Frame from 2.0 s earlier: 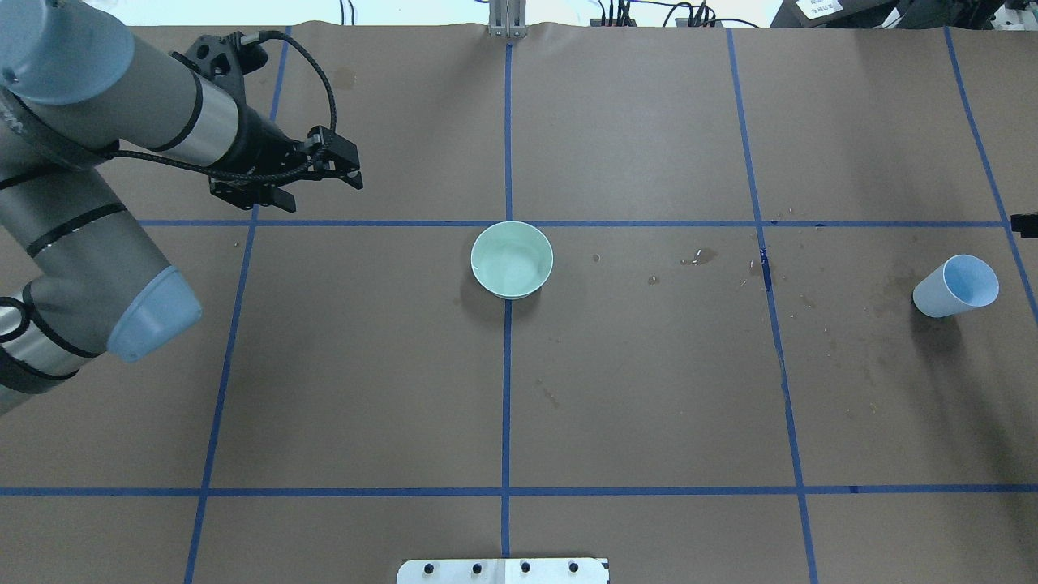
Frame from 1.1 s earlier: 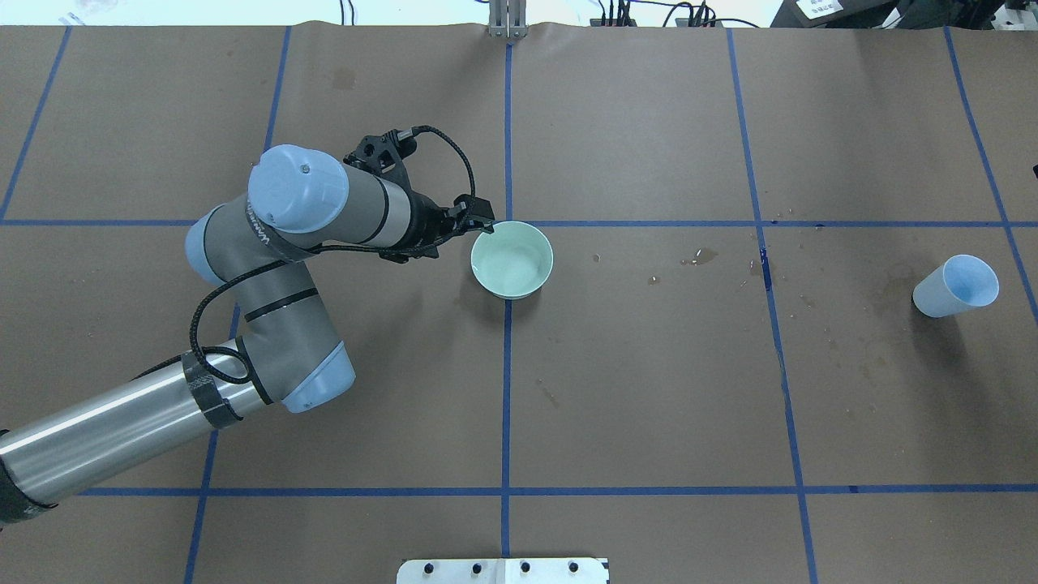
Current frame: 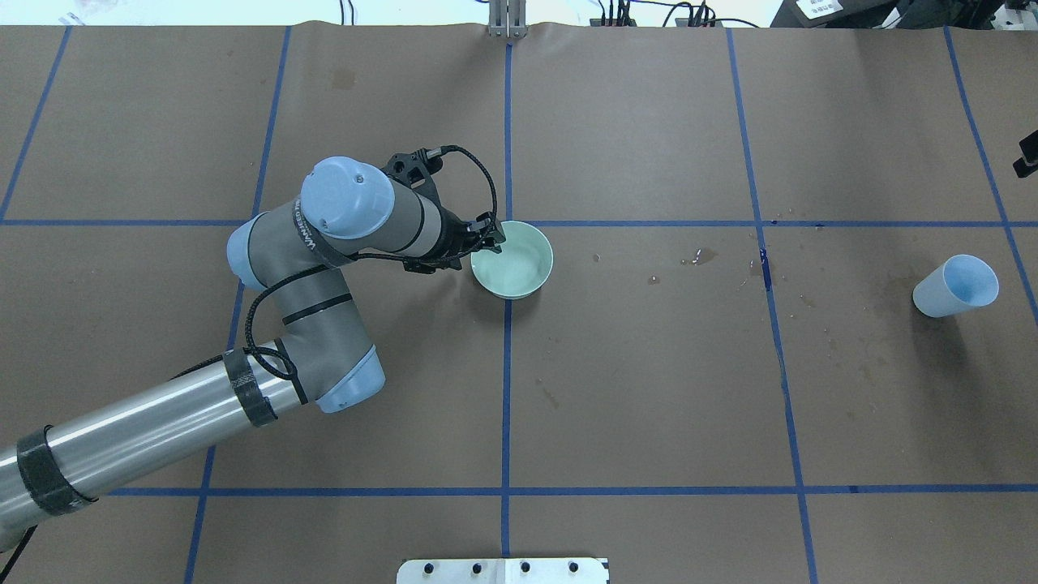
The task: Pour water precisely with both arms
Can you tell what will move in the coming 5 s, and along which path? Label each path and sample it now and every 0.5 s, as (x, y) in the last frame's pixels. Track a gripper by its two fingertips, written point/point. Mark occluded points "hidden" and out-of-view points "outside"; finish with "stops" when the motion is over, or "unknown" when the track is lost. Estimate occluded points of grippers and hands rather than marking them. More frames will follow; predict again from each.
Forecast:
pale green bowl: (511, 260) (513, 260) (518, 255) (524, 243) (521, 235) (508, 228) (394, 223) (265, 225) (174, 253) (141, 264) (151, 259)
robot's left gripper: (460, 261)/(496, 246) (464, 264)/(494, 252) (480, 259)/(493, 254) (489, 255)/(490, 255) (489, 252)/(490, 251) (465, 237)/(467, 237) (354, 227)/(355, 226) (216, 225)/(217, 225) (109, 255)/(110, 255) (98, 266)/(99, 266) (113, 261)/(114, 261)

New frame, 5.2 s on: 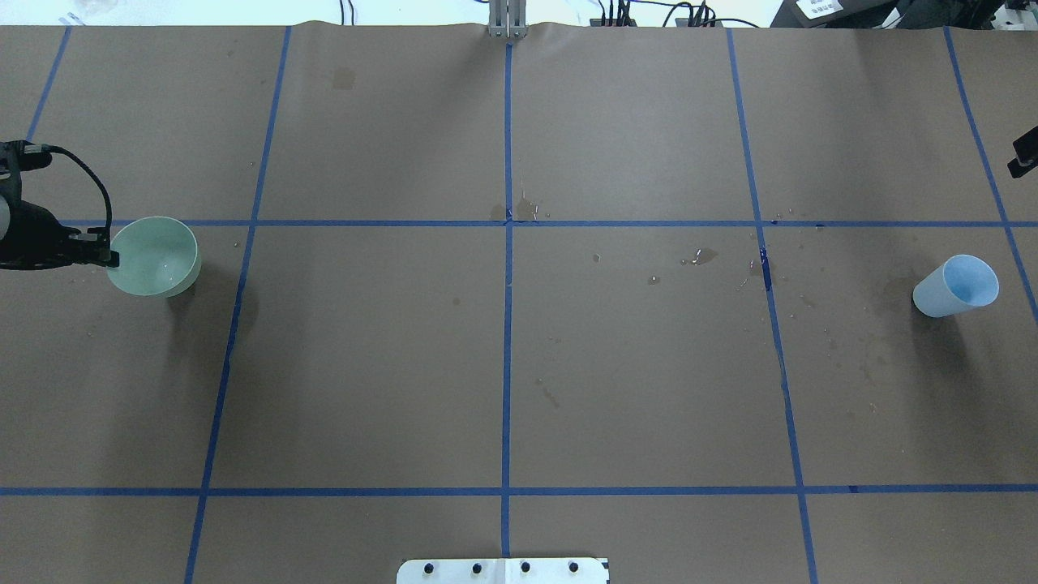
pale green bowl: (154, 256) (160, 253) (171, 249) (174, 256) (175, 261) stops
robot's left gripper: (115, 260)/(116, 260) (122, 256)/(123, 256) (133, 254)/(134, 254) (136, 261)/(138, 260) (136, 264)/(138, 263) (128, 265)/(147, 262) (83, 257)/(141, 251) outside/(26, 219) outside outside outside
robot's right gripper: (1013, 173)/outside (1011, 175)/outside (1008, 176)/outside (1008, 177)/outside (1007, 177)/outside (1005, 175)/outside (1000, 169)/outside (1004, 173)/outside (1029, 187)/outside outside outside

